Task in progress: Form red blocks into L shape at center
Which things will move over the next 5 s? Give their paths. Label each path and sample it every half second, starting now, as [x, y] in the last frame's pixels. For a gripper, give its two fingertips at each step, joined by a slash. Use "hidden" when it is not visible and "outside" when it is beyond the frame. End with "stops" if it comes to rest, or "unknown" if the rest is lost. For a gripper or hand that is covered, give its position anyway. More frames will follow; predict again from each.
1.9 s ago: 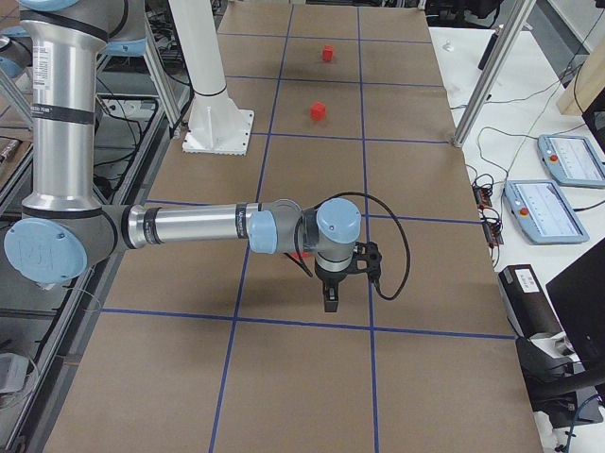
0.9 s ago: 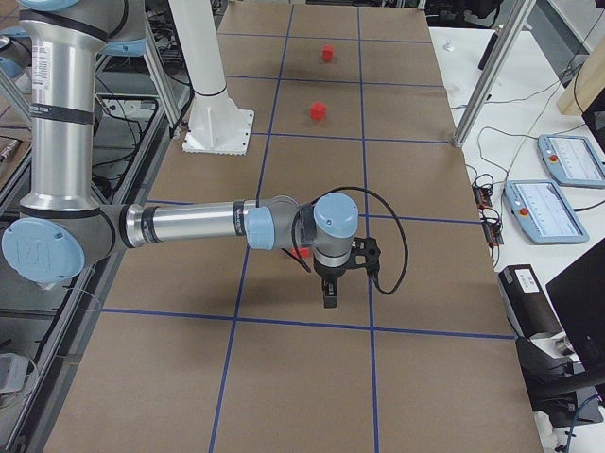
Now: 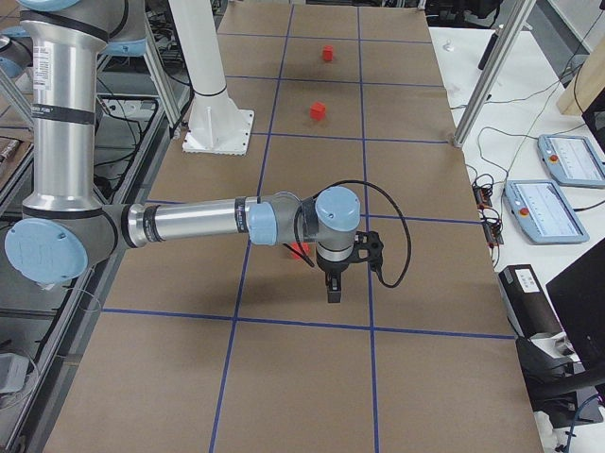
red block: [318, 111] [318, 111] [318, 111] [318, 111] [318, 111] [318, 111] [318, 111] [318, 111] [320, 111] [323, 112] [335, 117]
robot's left gripper: outside [366, 21]/[369, 29] [351, 63]/[353, 72] [339, 79]/[331, 89] [329, 96]/[319, 106] [329, 101]/[318, 110] [324, 104]/[314, 114] [318, 108]/[308, 117] [315, 111]/[311, 117] [324, 109]/[321, 115] [342, 116]/[341, 123]

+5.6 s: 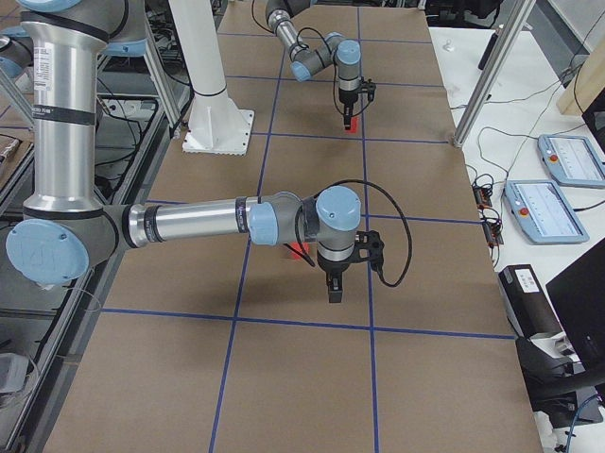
robot's left gripper: [349, 122]/[348, 130] [351, 124]/[350, 132] [351, 126]/[351, 134] [351, 127]/[351, 135] [351, 128]/[350, 136] [350, 130]/[349, 138] [350, 127]/[349, 139] [358, 114]/[359, 125] [364, 77]/[366, 87] [362, 58]/[365, 67] [360, 49]/[363, 58]
robot's right gripper: [331, 265]/[334, 297] [331, 266]/[334, 297] [331, 265]/[334, 297] [332, 265]/[335, 297] [332, 265]/[335, 297] [332, 265]/[335, 297] [332, 265]/[335, 297] [340, 255]/[345, 287] [344, 236]/[349, 266] [335, 224]/[342, 250] [321, 223]/[325, 247]

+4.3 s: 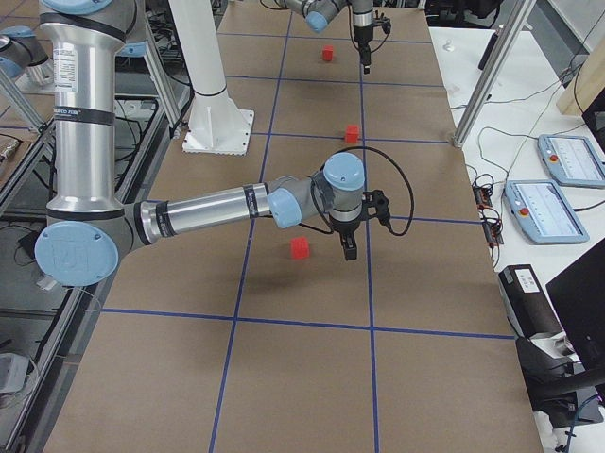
red block: [300, 248] [300, 248] [300, 248] [300, 248] [300, 248] [300, 248] [300, 248] [300, 248] [300, 248] [303, 242] [307, 233]
robot's left gripper: [363, 64]/[366, 73] [360, 51]/[364, 60] stops
robot's right gripper: [342, 228]/[349, 255] [328, 221]/[332, 246] [312, 228]/[315, 251] [300, 231]/[302, 254] [292, 236]/[294, 258] [290, 241]/[292, 262] [295, 238]/[298, 259] [294, 239]/[298, 261] [291, 238]/[294, 259] [292, 239]/[294, 257] [294, 241]/[296, 254]

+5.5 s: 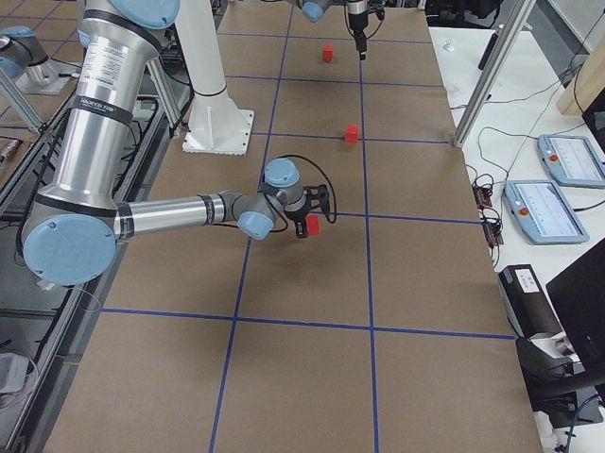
red block: [311, 225] [320, 181] [328, 142] [327, 134] [326, 127] [332, 127] [338, 131] stops
robot's left gripper: [358, 50]/[362, 60] [361, 44]/[362, 54] [362, 37]/[363, 45] stops
robot's right gripper: [304, 220]/[306, 234] [328, 176]/[331, 188] [317, 135]/[320, 144] [310, 118]/[311, 126] [318, 119]/[319, 127] [328, 124]/[328, 132] [334, 127]/[334, 135] stops

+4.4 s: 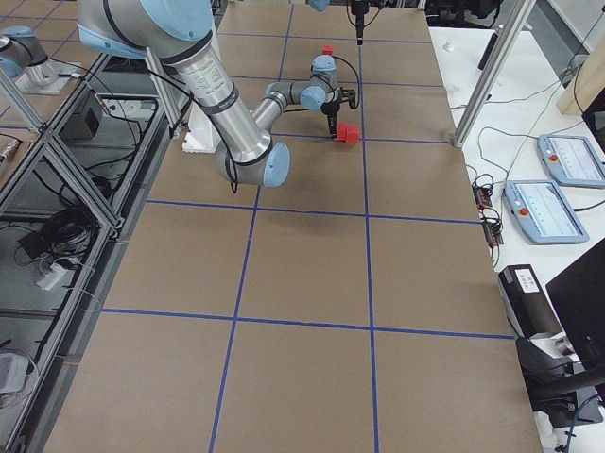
robot's left gripper: [360, 35]/[359, 44] [360, 35]/[359, 44] [360, 35]/[359, 44] [359, 35]/[359, 44] [360, 35]/[359, 44] [360, 35]/[359, 44] [360, 35]/[359, 44] [360, 35]/[359, 44] [354, 33]/[354, 42] [340, 30]/[339, 39] [333, 29]/[332, 38]
robot's right gripper: [334, 129]/[334, 137] [334, 130]/[335, 138] [334, 130]/[335, 138] [335, 130]/[335, 138] [336, 131]/[336, 139] [337, 131]/[338, 139] [338, 130]/[338, 140] [343, 123]/[343, 135] [354, 109]/[354, 125] [359, 116]/[360, 132] [360, 122]/[361, 139]

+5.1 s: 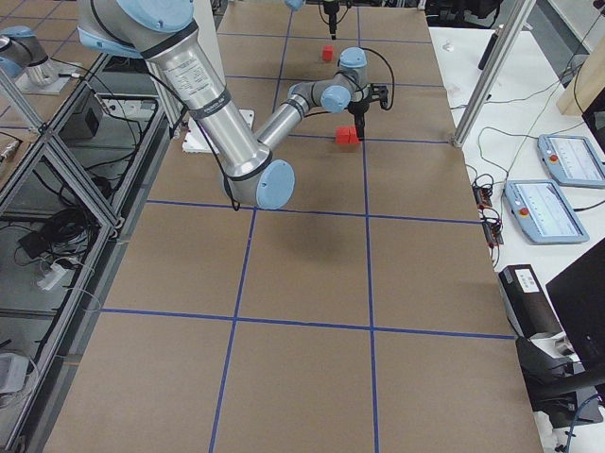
red block: [327, 53] [327, 53] [327, 53] [327, 53] [327, 53] [327, 53] [329, 52] [344, 49] [358, 45] [363, 66] [362, 79]
robot's left gripper: [333, 30]/[332, 39] [333, 39]/[333, 48] [331, 45]/[330, 53] [330, 45]/[329, 54] [331, 47]/[330, 56] [331, 50]/[331, 57] [332, 48]/[332, 54] [347, 40]/[348, 46] [360, 41]/[364, 48] [362, 63]/[371, 66] [359, 77]/[370, 79]
robot's right gripper: [360, 123]/[361, 140] [361, 123]/[362, 140] [362, 123]/[363, 140] [362, 124]/[363, 141] [362, 124]/[363, 141] [362, 125]/[363, 142] [362, 126]/[363, 143] [363, 126]/[364, 143] [364, 126]/[366, 143] [369, 134]/[369, 153] [372, 139]/[373, 159]

